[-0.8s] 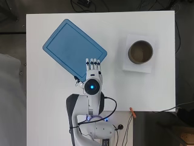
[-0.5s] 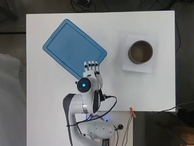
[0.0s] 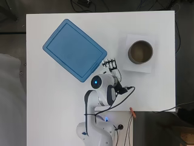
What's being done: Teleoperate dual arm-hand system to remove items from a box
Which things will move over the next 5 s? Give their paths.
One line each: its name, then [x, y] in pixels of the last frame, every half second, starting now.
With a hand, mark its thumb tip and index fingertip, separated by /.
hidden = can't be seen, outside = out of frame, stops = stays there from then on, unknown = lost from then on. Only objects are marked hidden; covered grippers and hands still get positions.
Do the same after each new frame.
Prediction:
blue plastic lid: [75, 50] [75, 50] [75, 50] [60, 47] [41, 43] [30, 41] hidden hidden hidden hidden hidden
red snack packet: hidden hidden hidden hidden hidden [79, 55] [79, 55] [79, 55] [83, 60] hidden [127, 56]
five-fingered robot hand: [98, 76]/[103, 64] [92, 72]/[90, 57] [92, 69]/[89, 58] [75, 67]/[71, 59] [54, 65]/[48, 59] [49, 63]/[44, 58] [66, 62]/[70, 55] [76, 59]/[80, 49] [81, 60]/[84, 53] [81, 54]/[86, 49] [116, 56]/[119, 51]

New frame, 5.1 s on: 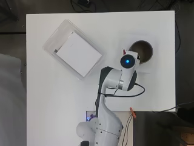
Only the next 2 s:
red snack packet: [127, 56] [149, 60] hidden hidden [140, 50]
five-fingered robot hand: [125, 57]/[127, 52] [146, 62]/[149, 57] [147, 51]/[155, 38] [117, 51]/[130, 34] [87, 55]/[102, 38]

